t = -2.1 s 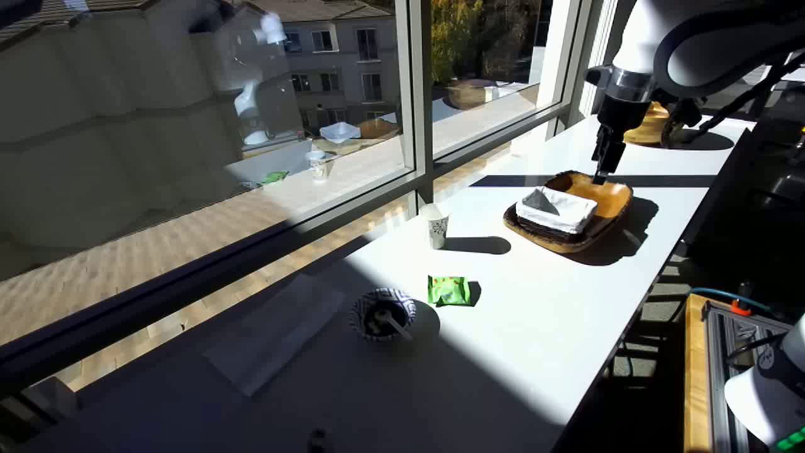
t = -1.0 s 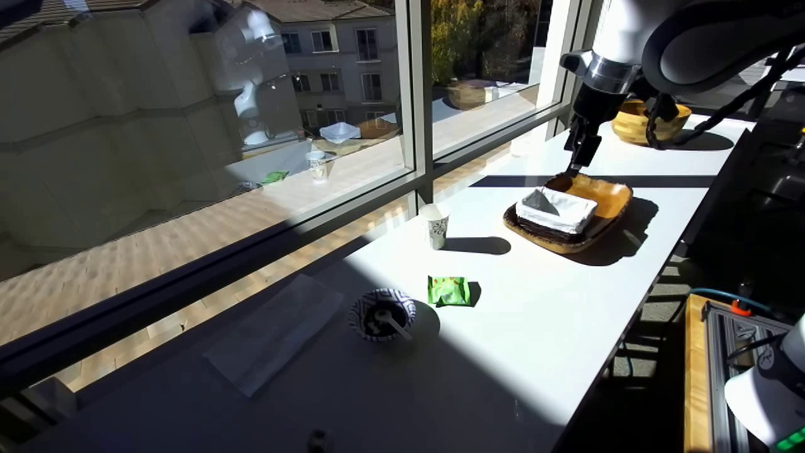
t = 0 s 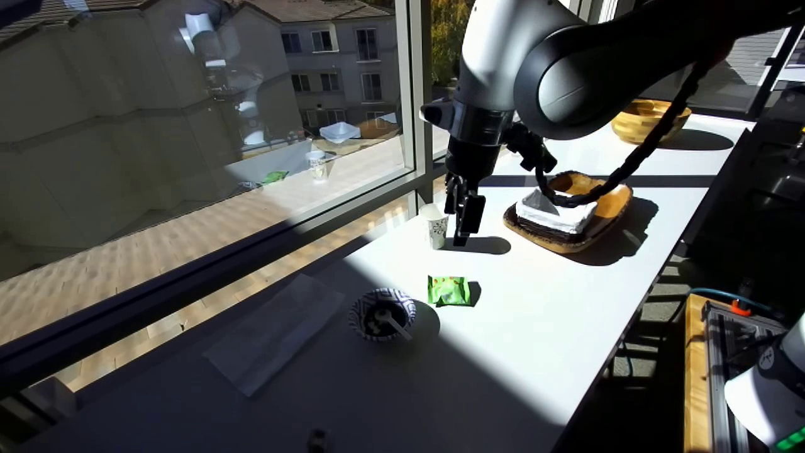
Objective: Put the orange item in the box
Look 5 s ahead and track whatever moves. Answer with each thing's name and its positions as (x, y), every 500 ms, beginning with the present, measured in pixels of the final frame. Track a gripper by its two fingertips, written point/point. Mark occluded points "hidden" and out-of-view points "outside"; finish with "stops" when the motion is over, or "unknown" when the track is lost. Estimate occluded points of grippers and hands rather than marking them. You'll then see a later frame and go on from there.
gripper: (449, 214)/(458, 244) (436, 219)/(445, 249) (431, 221)/(440, 250) (388, 264)/(397, 296) (350, 315)/(350, 351) (327, 344)/(320, 381) (337, 356)/(331, 393) (338, 378)/(332, 417) (328, 392)/(322, 432) (316, 406)/(310, 438) (325, 422)/(321, 444)

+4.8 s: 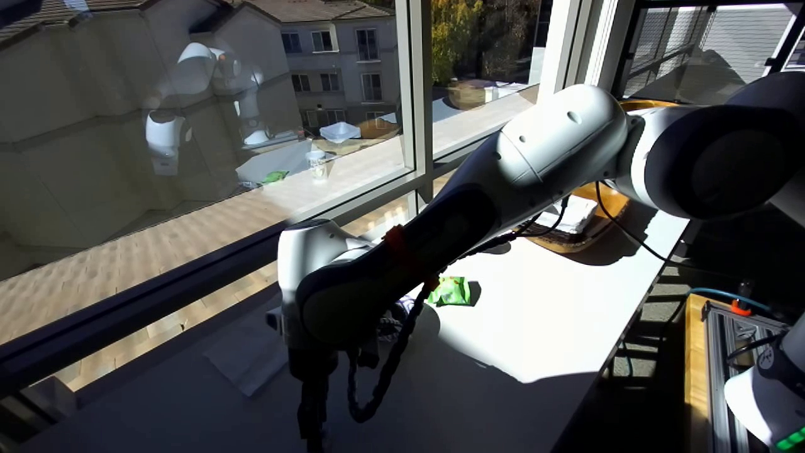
orange snack stick in clear wrapper: (316, 447) (316, 447) (316, 447) (316, 447) hidden hidden (288, 450) (266, 429) (293, 392) (350, 342) (367, 329)
gripper: (320, 419)/(316, 444) (326, 424)/(324, 440) (327, 415)/(324, 435) (317, 417)/(316, 439) (310, 428)/(309, 438) (306, 436)/(306, 436) (294, 431)/(294, 432) (277, 382)/(276, 382) (309, 330)/(309, 330) (371, 288)/(371, 288) (387, 280)/(387, 280)

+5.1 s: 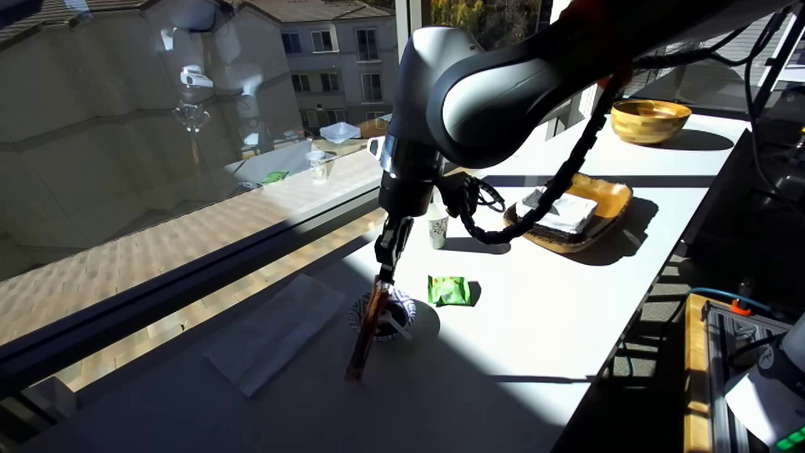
orange snack stick in clear wrapper: (369, 328) (361, 320) (380, 285) (441, 215) (521, 179) (569, 170) (563, 171) (576, 169) (588, 166) (596, 168) (593, 177)
gripper: (386, 278)/(386, 278) (382, 268)/(382, 268) (403, 235)/(403, 235) (472, 164)/(472, 164) (552, 131)/(552, 131) (595, 127)/(595, 128) (594, 128)/(593, 128) (598, 121)/(598, 121) (616, 113)/(616, 113) (615, 131)/(615, 131) (609, 141)/(609, 141)

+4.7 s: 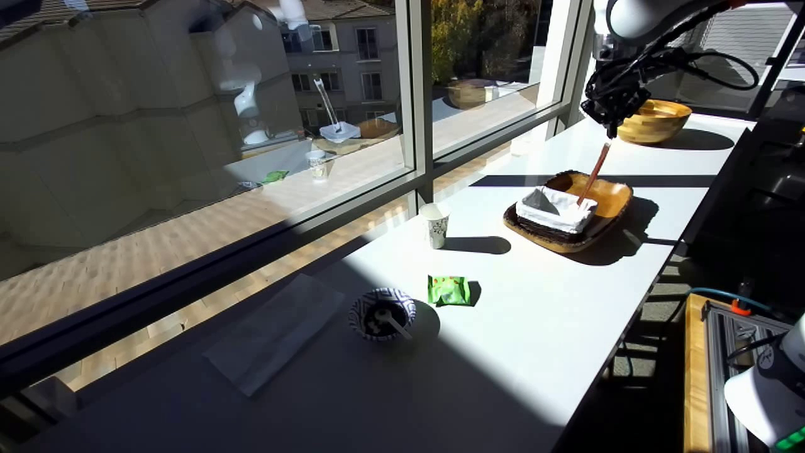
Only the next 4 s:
orange snack stick in clear wrapper: (595, 172) (591, 182) (584, 187) (574, 190) (563, 191) (549, 197) (541, 205) stops
gripper: (613, 136)/(613, 136) (606, 146)/(605, 146) (594, 154)/(593, 154) (578, 160)/(578, 160) (553, 163)/(552, 163) (535, 173)/(528, 174) (549, 158)/(522, 165) (561, 125)/(528, 142) (570, 127)/(538, 144)

